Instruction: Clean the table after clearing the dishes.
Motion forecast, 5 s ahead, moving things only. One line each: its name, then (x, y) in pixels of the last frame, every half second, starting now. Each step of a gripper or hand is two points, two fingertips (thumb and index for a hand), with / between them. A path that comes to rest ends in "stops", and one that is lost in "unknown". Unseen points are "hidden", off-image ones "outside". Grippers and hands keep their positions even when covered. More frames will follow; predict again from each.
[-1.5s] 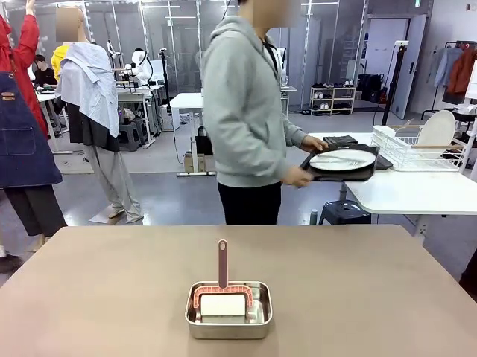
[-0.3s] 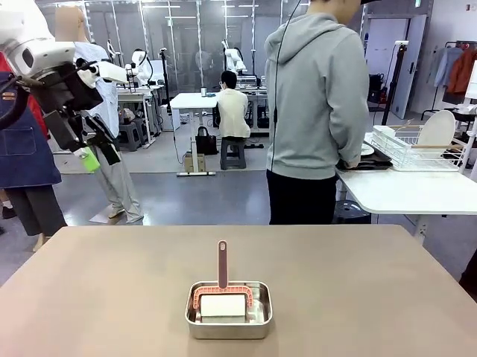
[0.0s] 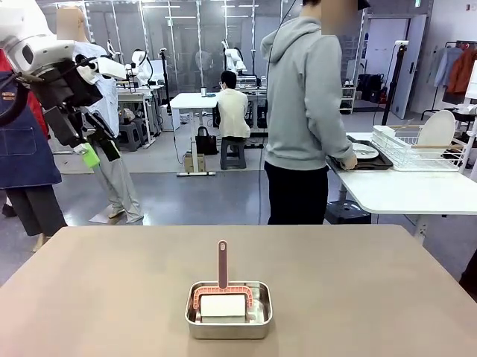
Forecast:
white utensil: (357, 150) (357, 151) (358, 151) hidden hidden hidden hidden (358, 100) hidden (391, 127) (398, 129)
dark gray cloth: (340, 141) (340, 141) (340, 141) hidden hidden hidden hidden (357, 105) (347, 111) (339, 117) hidden
navy apron: (21, 134) (21, 134) (21, 134) (18, 134) (12, 135) (9, 135) hidden hidden hidden hidden hidden
hand on the left: (356, 158)/(353, 167) (356, 154)/(356, 159) (357, 149)/(359, 152) (360, 145)/(361, 147) (365, 140)/(364, 145) (366, 132)/(364, 138) (361, 119)/(362, 123) (357, 106)/(360, 109) outside (394, 119)/(391, 125) (375, 139)/(372, 144)
robot's left gripper: (91, 165)/(112, 159) (149, 163)/(162, 158) (212, 190)/(212, 183) (219, 229)/(221, 219) (219, 236)/(222, 226) (223, 242)/(225, 232) (225, 256)/(225, 248) (220, 267)/(219, 260) (220, 270)/(220, 265) (220, 271)/(220, 269) (221, 270)/(221, 269)

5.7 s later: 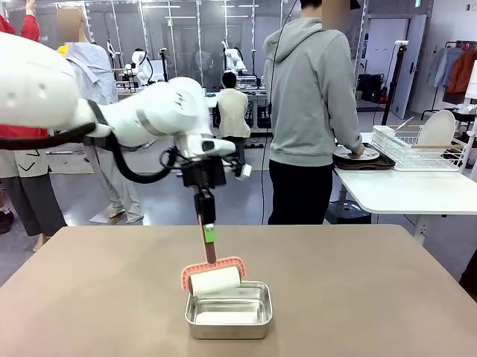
pink lint roller: (212, 263) (178, 257) (179, 257) (178, 258) (173, 260) (166, 264) (142, 264) (100, 262) (56, 260) (31, 241) (25, 233)
white plate: (356, 152) (356, 152) (356, 152) (356, 152) (356, 152) (356, 152) (354, 146) (357, 133) (361, 119) (396, 100) (429, 115)
white utensil: (354, 155) hidden hidden (367, 116) (389, 130) (390, 133) stops
dark gray cloth: hidden (350, 131) (354, 122) (353, 115) hidden hidden hidden (357, 126) (358, 114) (356, 119) (346, 128)
navy apron: hidden (1, 145) (2, 147) (2, 147) (1, 143) (1, 134) (5, 133) (6, 132) hidden hidden hidden
hand on the left: (358, 153)/(353, 156) outside outside (368, 115)/(370, 119) (389, 126)/(386, 132) (372, 147)/(365, 154) (360, 147)/(356, 153) (360, 131)/(361, 136) (361, 117)/(362, 124) (389, 107)/(389, 113) (428, 105)/(424, 114)
robot's left gripper: (204, 240)/(203, 240) (164, 236)/(160, 238) (160, 244)/(156, 248) (161, 244)/(157, 248) (155, 246)/(151, 250) (152, 253)/(148, 257) (125, 253)/(121, 258) (76, 252)/(72, 256) (36, 249)/(30, 252) (6, 230)/outside (1, 217)/outside

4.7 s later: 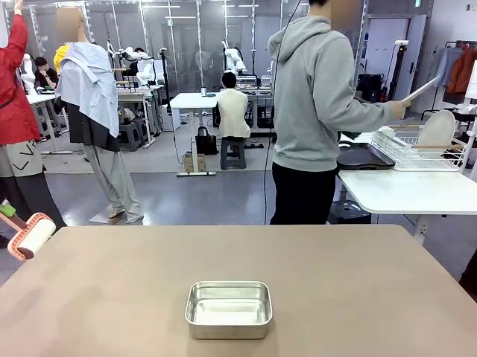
pink lint roller: (24, 229) (26, 235) (26, 235) (105, 180) (189, 222) (208, 233) (213, 257) (220, 270) (226, 279) (229, 283) (229, 284)
white plate: (420, 91) (435, 131) (428, 135) stops
dark gray cloth: (353, 126) (342, 129) hidden hidden (332, 132) (335, 138) stops
navy apron: hidden hidden hidden hidden hidden (15, 164) (54, 164) hidden hidden hidden (63, 141)
hand on the left: (409, 103)/(408, 108) (440, 107)/(435, 118) (440, 114)/(436, 125) (442, 112)/(438, 121) (421, 124)/(418, 132) (346, 166)/(342, 173) (327, 181)/(319, 186) (319, 184)/(311, 189) (309, 185)/(303, 192) (274, 189)/(268, 196) (181, 198)/(178, 204)
hand on the right: outside outside outside outside outside (325, 135)/(330, 135) (326, 138)/(333, 140) (319, 146)/(323, 149) (309, 155)/(311, 161) (294, 173)/(296, 178) (272, 193)/(275, 200)
robot's left gripper: (0, 217)/outside (3, 221)/outside (6, 220)/outside (97, 161)/(93, 158) (181, 196)/(182, 189) (202, 222)/(203, 214) (202, 233)/(204, 225) (219, 267)/(220, 260) (226, 264)/(226, 258) (225, 267)/(227, 260) (223, 259)/(226, 245)

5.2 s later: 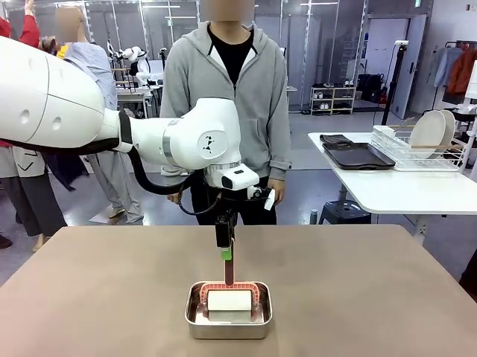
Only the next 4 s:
navy apron: (63, 141) (29, 190) hidden hidden hidden hidden hidden hidden hidden
hand on the left: (181, 198)/(178, 204) (197, 207)/(193, 214) (193, 212)/(189, 219) (184, 216)/(181, 223) (178, 219)/(174, 227) (181, 220)/(177, 228) (186, 221)/(182, 228) stops
hand on the right: (271, 199)/(275, 205) (274, 209)/(276, 216) (271, 213)/(273, 221) (266, 216)/(269, 224) (260, 219)/(265, 226) (262, 219)/(267, 227) (266, 220)/(270, 228) stops
robot's left gripper: (222, 258)/(227, 242) (222, 257)/(228, 240) (223, 258)/(228, 241) (211, 225)/(213, 219) (89, 196)/(89, 210) outside outside stops

